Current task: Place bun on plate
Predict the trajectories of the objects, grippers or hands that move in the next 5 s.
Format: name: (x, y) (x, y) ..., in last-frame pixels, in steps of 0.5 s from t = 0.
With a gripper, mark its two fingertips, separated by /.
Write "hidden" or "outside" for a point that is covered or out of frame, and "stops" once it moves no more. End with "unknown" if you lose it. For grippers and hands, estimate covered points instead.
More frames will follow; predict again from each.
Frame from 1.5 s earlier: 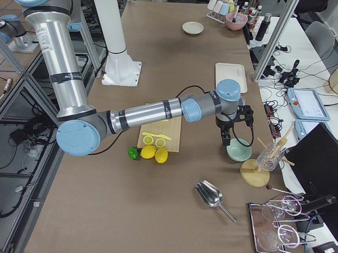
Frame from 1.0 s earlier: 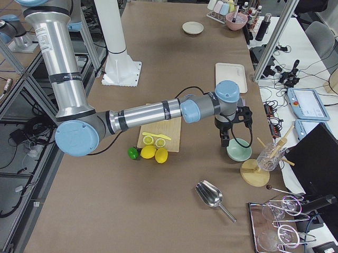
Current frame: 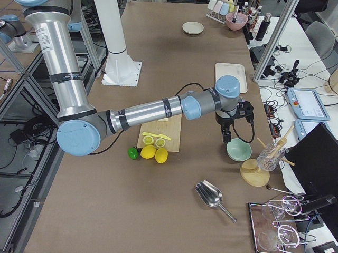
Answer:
round cream plate: (193, 28) (193, 28) (193, 28) (193, 28) (193, 28) (193, 28) (193, 28) (194, 27) (197, 25) (201, 22) (200, 34)
robot's left gripper: outside outside outside/(201, 3) (198, 10)/(197, 14) (196, 17)/(195, 20) (195, 21)/(193, 25) (194, 22)/(192, 25) (194, 24)/(193, 25) (197, 21)/(197, 22) (201, 18)/(201, 18) (199, 31)/(199, 31)

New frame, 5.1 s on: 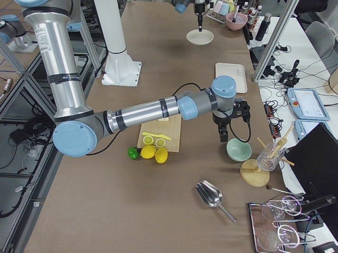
round cream plate: (200, 37) (189, 57) (181, 70) (181, 72) stops
robot's left gripper: (197, 37)/(197, 37) (186, 56)/(186, 57) (179, 65)/(179, 66) (183, 59)/(183, 62) (203, 32)/(202, 34) (212, 5)/(211, 8) outside/(211, 2) stops
robot's right gripper: (220, 124)/(223, 140) (219, 124)/(222, 141) (220, 123)/(223, 139) (219, 122)/(223, 138) (213, 112)/(217, 127) (193, 94)/(196, 107) (176, 100)/(179, 111) (168, 104)/(169, 114) (167, 110)/(168, 120) (163, 113)/(164, 123) (161, 114)/(162, 122)

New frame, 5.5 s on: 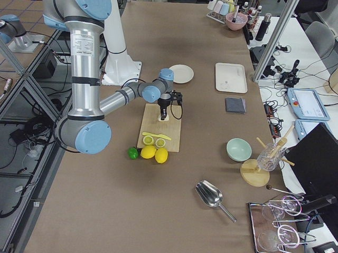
pale bun: (163, 118) (176, 93) (176, 81) (174, 71) (175, 71) stops
robot's left gripper: outside/(209, 2) (210, 1)/(208, 5) (208, 5)/(206, 9) (209, 6)/(206, 10) (208, 6)/(206, 9) (207, 6)/(205, 9) (207, 6)/(206, 10) (208, 6)/(206, 10) outside/(212, 2) outside outside
robot's right gripper: (164, 114)/(164, 117) (175, 94)/(175, 96) (179, 74)/(180, 75) (172, 70)/(172, 71) (171, 72)/(172, 73) (173, 69)/(175, 72) (175, 64)/(179, 72) (182, 63)/(187, 72) (198, 71)/(202, 81) (216, 84)/(221, 95) (227, 101)/(232, 115)

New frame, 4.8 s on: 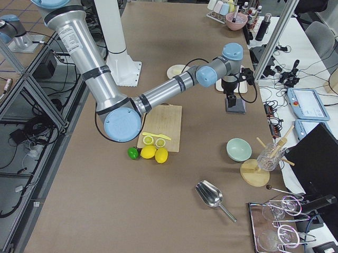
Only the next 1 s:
robot's right gripper: (225, 94)/(230, 107) (225, 119)/(232, 134) (220, 130)/(226, 146)

